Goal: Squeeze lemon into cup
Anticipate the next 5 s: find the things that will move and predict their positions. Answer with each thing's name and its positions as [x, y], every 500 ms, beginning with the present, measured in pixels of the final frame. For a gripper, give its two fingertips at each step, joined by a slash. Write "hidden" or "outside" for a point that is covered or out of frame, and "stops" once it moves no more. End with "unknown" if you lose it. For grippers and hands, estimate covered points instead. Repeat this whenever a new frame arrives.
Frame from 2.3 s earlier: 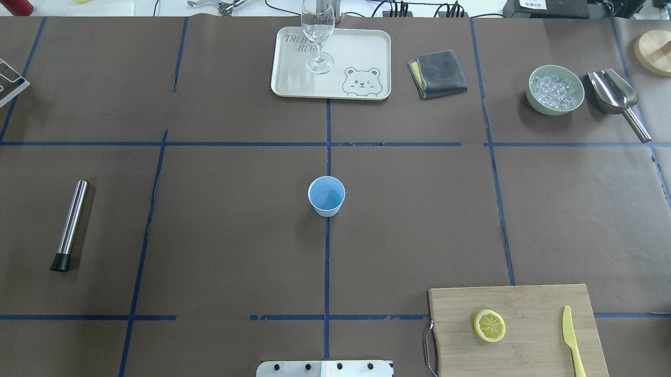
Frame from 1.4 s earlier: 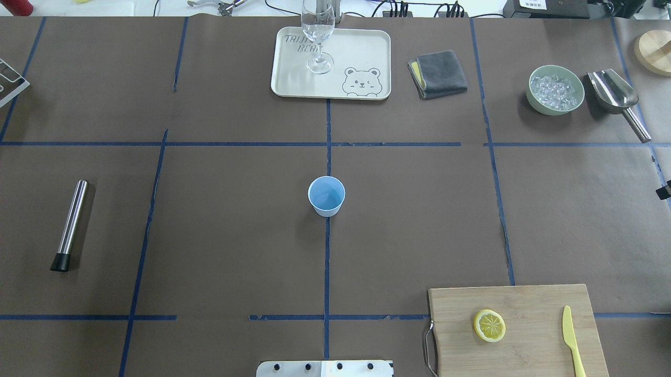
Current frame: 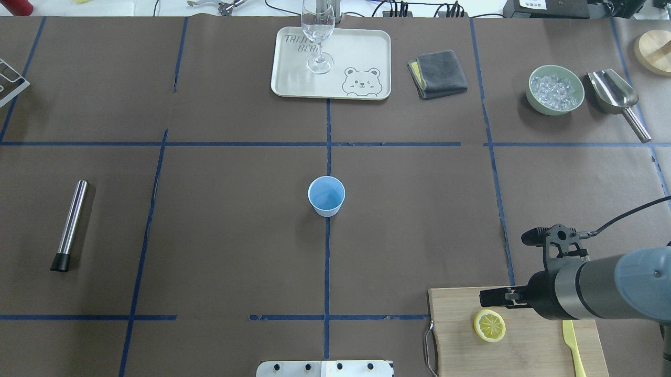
lemon slice: [491, 326] [491, 326] [491, 326] [491, 326] [491, 326] [491, 325] [493, 322] [499, 320] [504, 312] [504, 298] [476, 274]
robot's right gripper: [483, 300]/[524, 299] [480, 311]/[522, 311] [476, 322]/[518, 321] [472, 325]/[513, 324] [470, 325]/[510, 323] [475, 324]/[503, 323] [480, 321]/[501, 320] [486, 318]/[505, 318] [490, 317]/[510, 317] [488, 298]/[507, 299] [466, 273]/[486, 275]

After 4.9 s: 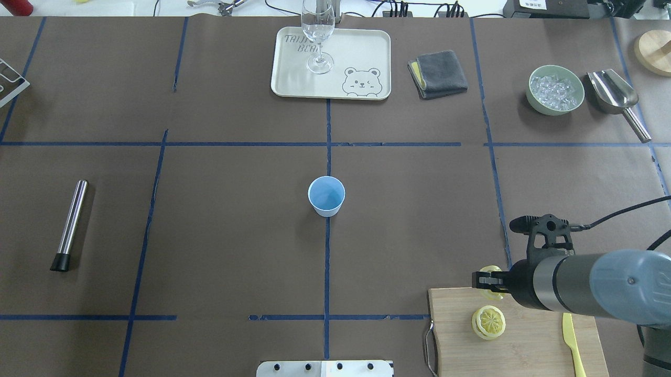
lemon slice: [491, 282] [431, 250] [372, 219] [334, 199] [329, 195] stops
robot's left gripper: outside outside outside outside outside outside outside outside outside outside/[28, 192] [37, 216]/[73, 216]
robot's right gripper: [474, 281]/[493, 282] [420, 245]/[440, 249] [352, 213]/[372, 220] [325, 192]/[344, 198] [324, 191]/[344, 198] [316, 188]/[336, 196] [313, 189]/[340, 199] [312, 178]/[346, 192] [353, 172]/[394, 188] [422, 179]/[465, 192] [456, 183]/[499, 193]

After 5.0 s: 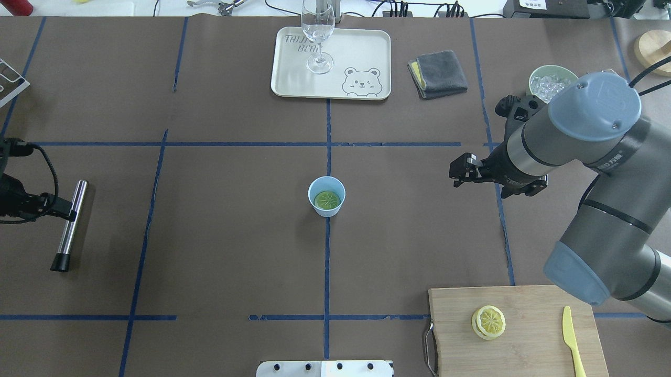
steel muddler with black tip: [70, 225] [70, 225] [70, 224] [70, 222] [89, 210] [143, 182] [246, 169] [305, 142] [323, 137] [337, 152] [336, 156]
robot's left gripper: [38, 216]/[74, 217] [59, 203]/[95, 206] [62, 197]/[96, 201] [76, 197]/[88, 199] [95, 182]/[106, 184] [157, 144]/[168, 148] [264, 129]/[275, 135] [322, 107]/[332, 116] [334, 108]/[345, 119] [341, 123]/[353, 133] [339, 127]/[350, 136]
robot's right gripper: [456, 183]/[499, 193] [459, 184]/[502, 194] [457, 184]/[501, 194] [456, 184]/[500, 193] [457, 184]/[500, 194] [471, 187]/[515, 197] [494, 185]/[538, 197] [512, 183]/[557, 194] stops

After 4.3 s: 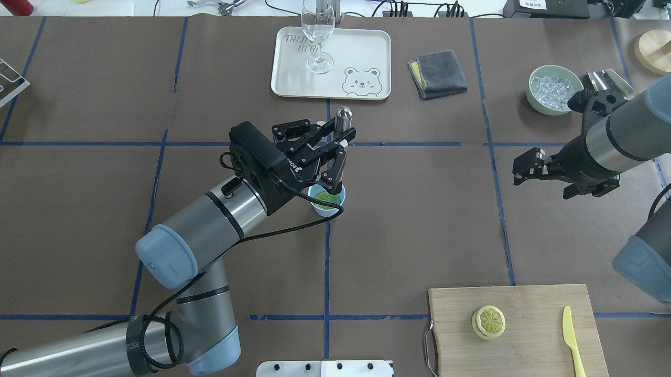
steel muddler with black tip: [338, 151] [336, 155] [335, 159] [335, 164] [335, 169] [335, 175] [335, 176] [338, 171] [342, 149] [316, 127] [251, 117]
robot's left gripper: [342, 120]/[353, 130] [340, 126]/[351, 136] [338, 129]/[349, 138] [337, 136]/[348, 145] [339, 147]/[350, 156] [339, 151]/[349, 160] [339, 152]/[349, 161] [342, 147]/[353, 157] [348, 122]/[360, 132] [330, 85]/[343, 96] [260, 84]/[272, 93]

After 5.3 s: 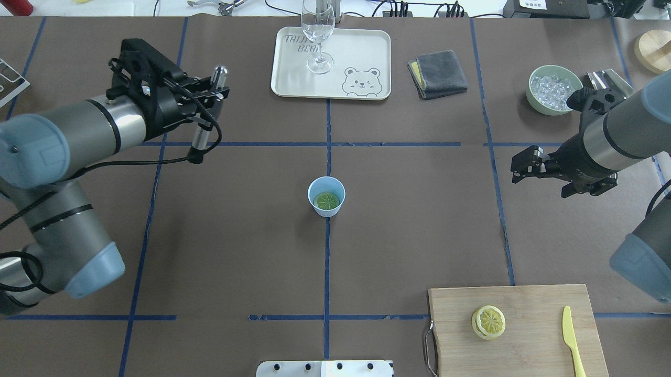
steel muddler with black tip: [208, 115] [150, 131] [92, 146] [74, 165] [79, 185] [87, 200] [89, 203] stops
robot's left gripper: [214, 82]/[225, 91] [122, 82]/[132, 90] [84, 111]/[96, 116] [80, 139]/[92, 140] [79, 156]/[92, 157] [95, 175]/[107, 177] [95, 178]/[106, 179] [95, 179]/[107, 180] [85, 175]/[116, 178] [60, 163]/[97, 173] outside/[27, 141]
robot's right gripper: [515, 180]/[560, 193] [516, 180]/[561, 193] [516, 180]/[562, 193] [517, 180]/[562, 193] [517, 180]/[562, 193] [517, 180]/[562, 193] [517, 181]/[563, 194] [517, 181]/[562, 194] [518, 181]/[563, 194] [545, 167]/[591, 180] [627, 165]/outside

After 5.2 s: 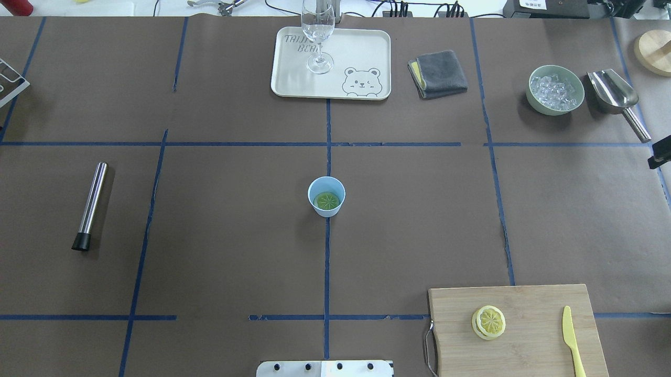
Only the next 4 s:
robot's left gripper: outside/[0, 133] outside outside outside outside outside outside outside outside
robot's right gripper: [651, 165]/outside outside outside outside outside outside stops

